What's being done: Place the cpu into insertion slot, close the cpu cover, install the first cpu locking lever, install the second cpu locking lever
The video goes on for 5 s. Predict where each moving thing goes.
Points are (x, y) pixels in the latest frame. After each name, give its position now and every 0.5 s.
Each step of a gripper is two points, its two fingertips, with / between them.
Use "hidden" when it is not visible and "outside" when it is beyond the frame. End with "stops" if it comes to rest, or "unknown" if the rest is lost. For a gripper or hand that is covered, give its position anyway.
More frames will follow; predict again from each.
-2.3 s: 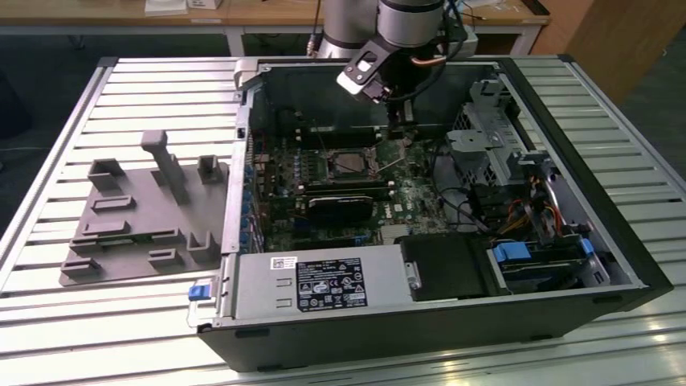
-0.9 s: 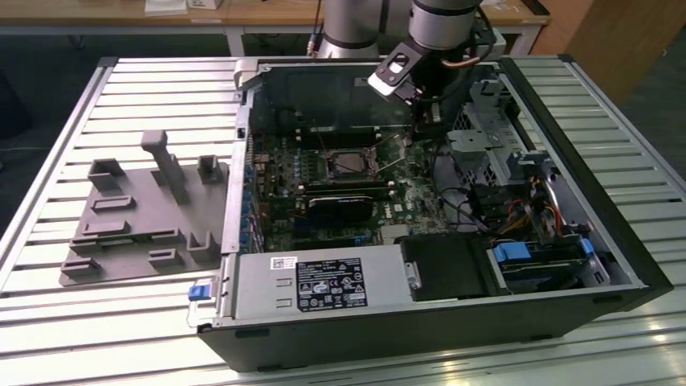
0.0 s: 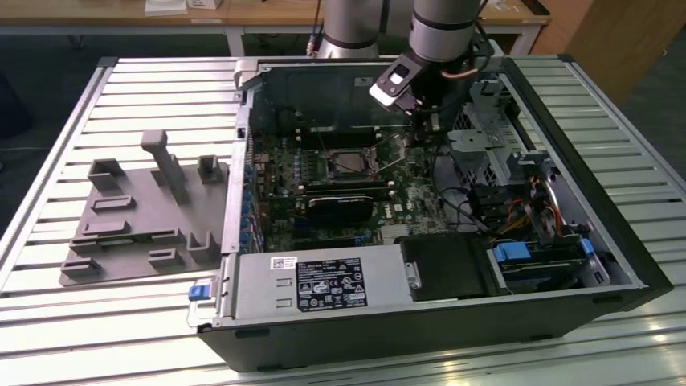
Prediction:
metal cpu locking lever: (391, 163) (391, 163) (391, 163) (391, 163) (390, 162) (390, 161) (388, 161) (386, 160) (383, 159) (379, 157) (375, 157)
gripper: (414, 150)/(414, 150) (414, 153)/(414, 152) (414, 153)/(414, 153) (409, 153)/(409, 153) (405, 153)/(405, 153) (405, 153)/(405, 153) (404, 153)/(404, 153) (400, 153)/(400, 153) (395, 154)/(395, 153) (387, 154)/(387, 154) (380, 154)/(380, 154)

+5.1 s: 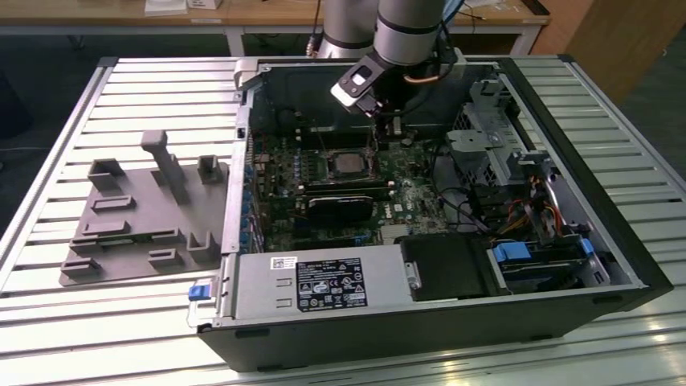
metal cpu locking lever: (374, 157) (372, 157) (370, 157) (368, 157) (365, 158) (363, 159) (361, 160) stops
gripper: (380, 154)/(379, 154) (377, 154)/(377, 154) (374, 155)/(374, 154) (372, 155)/(372, 155) (368, 156)/(368, 156) (362, 157)/(362, 157) (357, 158)/(356, 158) stops

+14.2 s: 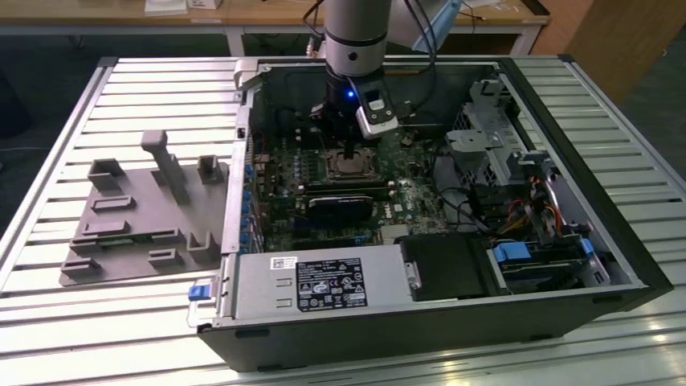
gripper: (349, 160)/(349, 160) (350, 158)/(350, 158) (350, 156)/(350, 156) (350, 156)/(350, 156) (350, 156)/(350, 156) (348, 156)/(348, 156) (341, 156)/(341, 156) (334, 157)/(334, 157) (330, 157)/(330, 157) (330, 154)/(329, 154) (330, 150)/(330, 150)

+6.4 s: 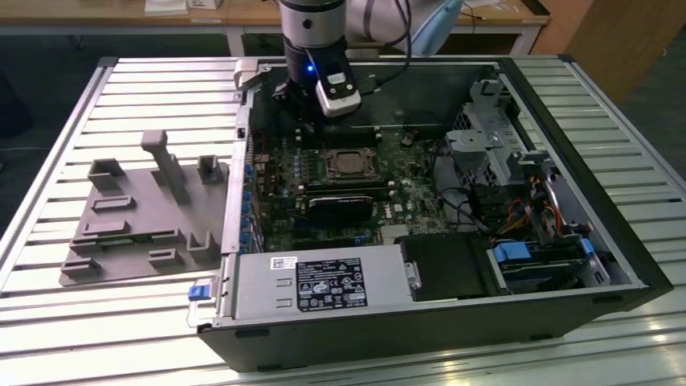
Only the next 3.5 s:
gripper: (322, 146)/(322, 146) (316, 146)/(316, 146) (313, 145)/(313, 145) (312, 141)/(311, 141) (311, 140)/(310, 140) (309, 137)/(309, 137) (308, 132)/(308, 132) (309, 131)/(308, 131)

